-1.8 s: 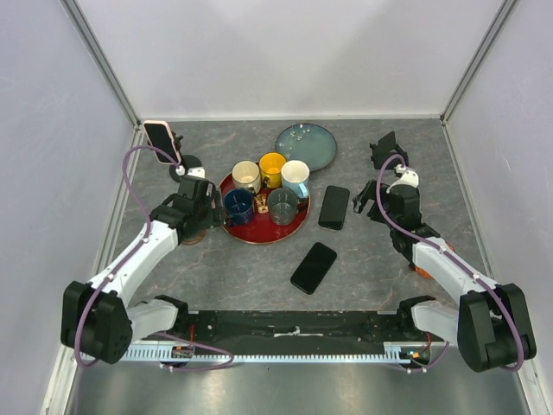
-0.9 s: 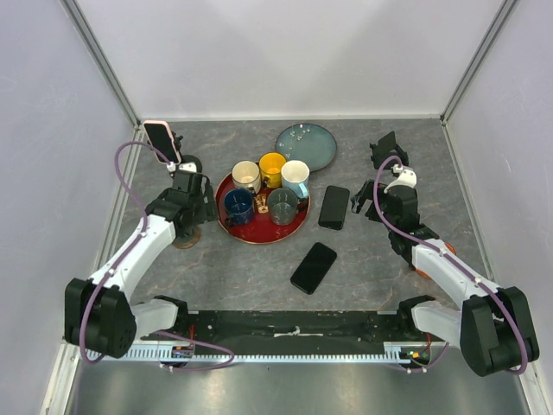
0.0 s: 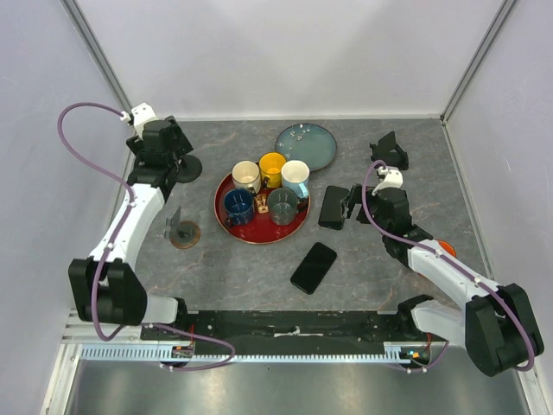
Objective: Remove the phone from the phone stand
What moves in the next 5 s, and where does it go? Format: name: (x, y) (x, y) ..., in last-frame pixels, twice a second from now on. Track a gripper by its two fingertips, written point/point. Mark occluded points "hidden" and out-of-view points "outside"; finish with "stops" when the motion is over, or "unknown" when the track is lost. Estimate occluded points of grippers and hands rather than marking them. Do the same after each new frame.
pink-cased phone: hidden hidden hidden (160, 139) (160, 137) (159, 131) (168, 119) (199, 131) (234, 176) (259, 216) (262, 223)
black round-base phone stand: (180, 158) (180, 158) (180, 158) (180, 158) (181, 159) (182, 157) (191, 147) (223, 163) (251, 213) (269, 256) (271, 258)
robot's left gripper: (155, 153)/(179, 139) (157, 150)/(180, 137) (159, 145)/(181, 134) (162, 147)/(177, 140) (165, 148)/(172, 146) (164, 146)/(171, 144) (167, 133)/(176, 132) (201, 143)/(211, 144) (241, 201)/(249, 206) (255, 232)/(262, 238) (256, 235)/(263, 240)
robot's right gripper: (342, 202)/(368, 204) (334, 206)/(360, 205) (332, 205)/(359, 204) (332, 205)/(358, 204) (332, 205)/(358, 204) (332, 205)/(358, 203) (331, 204)/(357, 202) (334, 199)/(361, 197) stops

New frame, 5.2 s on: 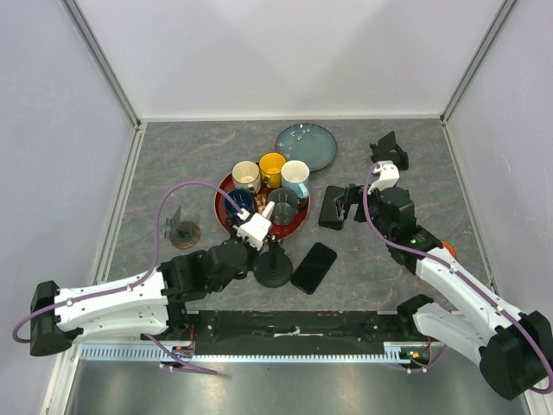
pink-cased phone: (264, 222) (264, 226) (263, 231) (263, 232) (263, 232) hidden hidden hidden hidden (259, 233) (258, 234)
robot's left gripper: (258, 235)/(265, 240) (259, 237)/(266, 242) (253, 229)/(273, 244) (252, 216)/(276, 229) (253, 213)/(276, 225) (254, 215)/(276, 226) (252, 219)/(270, 227) (261, 224)/(264, 226) (262, 225)/(265, 226) (262, 224)/(265, 226) (258, 223)/(261, 225)
robot's right gripper: (336, 199)/(363, 196) (325, 201)/(349, 193) (316, 209)/(336, 195) (303, 236)/(317, 216) (286, 251)/(299, 227) (269, 264)/(281, 237) (264, 257)/(278, 234) (263, 258)/(275, 238) (259, 253)/(271, 233) (260, 248)/(265, 239) (260, 248)/(264, 239)

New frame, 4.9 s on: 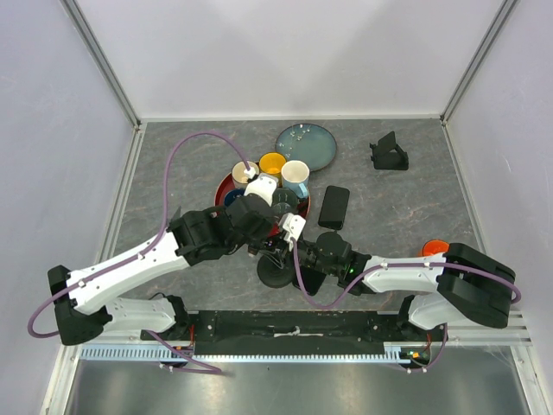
pink-cased phone: (258, 234) (258, 234) (257, 233) (255, 232) (252, 230) (227, 213) (220, 214) (214, 226) (223, 237) (241, 258) (257, 266)
black round-base phone stand: (273, 258) (273, 258) (271, 257) (270, 256) (270, 256) (271, 255) (272, 255) (274, 257) (288, 258) (322, 233) (359, 225)
robot's left gripper: (259, 223)/(262, 225) (255, 223)/(259, 224) (253, 221)/(256, 222) (250, 220)/(254, 221) (249, 220)/(252, 221) (221, 204)/(224, 206) (216, 208)/(219, 209) (213, 217)/(216, 218) (224, 226)/(227, 227) (245, 245)/(248, 247) (262, 252)/(268, 256)
robot's right gripper: (260, 247)/(264, 239) (259, 248)/(263, 239) (258, 248)/(263, 239) (258, 248)/(262, 239) (257, 247)/(261, 239) (260, 246)/(264, 237) (261, 246)/(265, 238) (262, 248)/(267, 240) (275, 248)/(280, 240) (318, 213)/(327, 208) (375, 200)/(386, 200)

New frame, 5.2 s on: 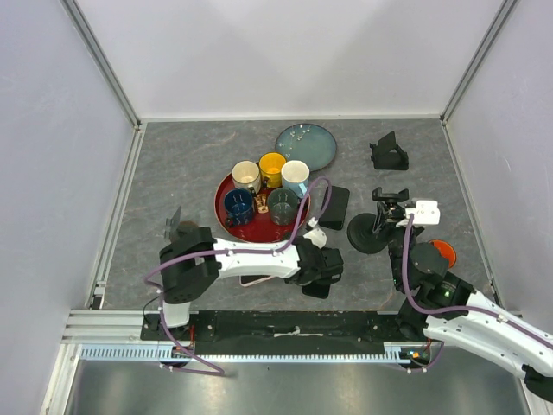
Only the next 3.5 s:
black round-base phone stand: (375, 221) (374, 222) (389, 207) (401, 191) (398, 183) stops
robot's left gripper: (266, 256)/(279, 266) (281, 253)/(302, 267) (280, 228)/(306, 238) (194, 179)/(224, 174) (162, 192)/(191, 182) (144, 193)/(174, 182) (122, 200)/(155, 189) (75, 210)/(115, 195)
robot's right gripper: (379, 201)/(390, 201) (376, 202)/(387, 202) (390, 186)/(401, 188) (416, 171)/(425, 175) (405, 160)/(414, 162) (399, 158)/(413, 160) (401, 154)/(430, 162) (434, 137)/(470, 147)

